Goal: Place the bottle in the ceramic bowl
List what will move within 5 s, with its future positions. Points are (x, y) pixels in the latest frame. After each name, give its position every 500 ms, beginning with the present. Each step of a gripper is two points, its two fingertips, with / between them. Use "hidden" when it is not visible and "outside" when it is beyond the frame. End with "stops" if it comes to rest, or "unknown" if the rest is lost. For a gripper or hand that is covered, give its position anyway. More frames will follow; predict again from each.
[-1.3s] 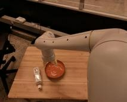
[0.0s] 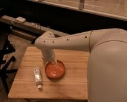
clear plastic bottle with white cap: (38, 78) (38, 78) (38, 78) (38, 78) (38, 78) (38, 78) (38, 78) (38, 78) (38, 78) (38, 77) (39, 74)
robot's right gripper: (45, 67)/(57, 66) (45, 67)/(57, 66) (45, 67)/(57, 66) (39, 68)/(51, 65) (33, 69)/(45, 65) (30, 73)/(42, 69) (29, 75)/(40, 70) (31, 75)/(42, 71) (32, 76)/(42, 71) (34, 77)/(38, 74) (35, 71)/(36, 71)

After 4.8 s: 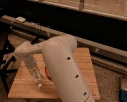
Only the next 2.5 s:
clear plastic bottle with white cap: (37, 77) (41, 71) (51, 67) (53, 65) stops
robot's right gripper: (35, 74)/(36, 73) (40, 66)/(41, 66) (51, 63)/(52, 63) (50, 62)/(58, 60) (47, 63)/(60, 61) (47, 63)/(60, 61)

